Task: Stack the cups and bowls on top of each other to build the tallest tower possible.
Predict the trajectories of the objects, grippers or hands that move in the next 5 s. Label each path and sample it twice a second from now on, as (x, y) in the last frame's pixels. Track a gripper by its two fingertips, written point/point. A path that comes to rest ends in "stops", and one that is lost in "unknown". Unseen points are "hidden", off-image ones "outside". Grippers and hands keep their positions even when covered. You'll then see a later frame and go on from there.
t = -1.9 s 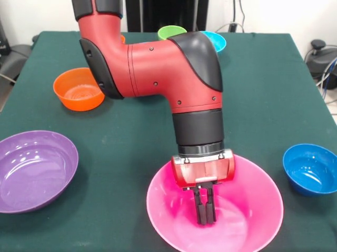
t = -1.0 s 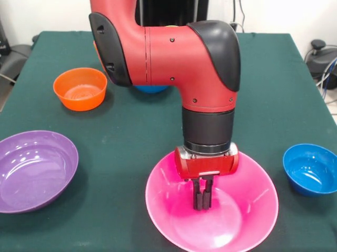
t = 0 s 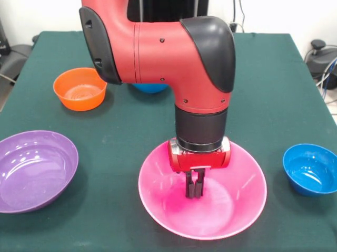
large pink bowl: (203, 188) (197, 182) (188, 178) stops
gripper: (197, 198)/(197, 198) (186, 185)/(186, 185) (174, 184)/(174, 184) (171, 184)/(171, 184) (171, 184)/(171, 184) (172, 184)/(172, 184) (173, 184)/(173, 184) (173, 184)/(173, 184) (173, 185)/(173, 185) (177, 185)/(170, 185) (185, 183)/(163, 184)

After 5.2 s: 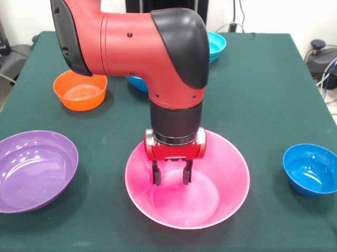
large pink bowl: (187, 178) (187, 178) (187, 178) (187, 178) (190, 177) (195, 176) (197, 175) (198, 174) (203, 168) (215, 153) (220, 144)
gripper: (185, 183)/(163, 184) (189, 183)/(166, 184) (192, 182)/(170, 183) (218, 191)/(196, 192) (223, 182)/(201, 184) (223, 165)/(201, 167) (222, 159)/(200, 160) (223, 156)/(201, 157) (224, 143)/(203, 145) (225, 135)/(205, 136) (226, 130)/(207, 131)

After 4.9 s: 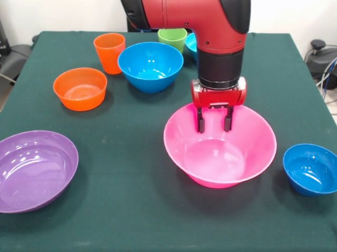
large pink bowl: (220, 144) (221, 142) (218, 135) stops
gripper: (226, 131)/(207, 132) (227, 127)/(207, 128) (224, 105)/(204, 105) (219, 97)/(199, 97) (219, 97)/(199, 97) (220, 100)/(200, 101) (220, 100)/(200, 101) (223, 106)/(202, 106) (226, 107)/(206, 108) (227, 103)/(208, 104) (226, 103)/(207, 104)

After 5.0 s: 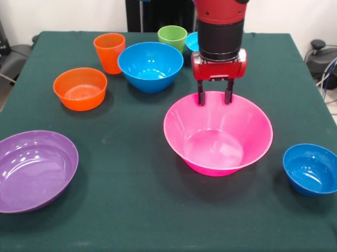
large pink bowl: (218, 133) (214, 127) (225, 116) (226, 110) (226, 108) (224, 106) (222, 106) (218, 106) stops
gripper: (227, 104)/(208, 104) (234, 105)/(215, 106) (234, 96)/(216, 97) (233, 92)/(215, 92) (225, 101)/(207, 101) (213, 103)/(194, 103) (207, 111)/(187, 111) (205, 114)/(185, 113) (206, 106)/(185, 105) (216, 69)/(192, 69) (214, 74)/(190, 74)

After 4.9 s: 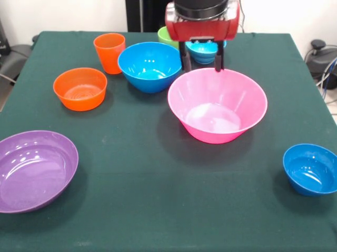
gripper: (217, 71)/(193, 71) (208, 83)/(185, 83) (213, 94)/(190, 94) (213, 97)/(190, 98) (202, 103)/(180, 104) (204, 104)/(182, 106) (214, 105)/(193, 107) (217, 104)/(195, 106) (212, 92)/(191, 94) (156, 97)/(132, 96) (126, 104)/(100, 101)

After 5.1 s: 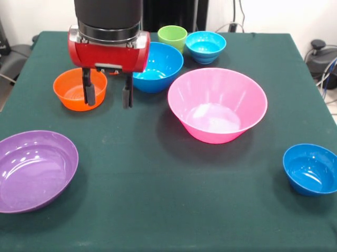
gripper: (125, 107)/(99, 104) (138, 118)/(110, 116) (149, 118)/(122, 117) (162, 111)/(136, 111) (187, 100)/(161, 100) (192, 108)/(167, 109) (200, 130)/(176, 131) (211, 137)/(188, 139) (214, 142)/(191, 144) (214, 143)/(191, 145) (212, 129)/(189, 130)

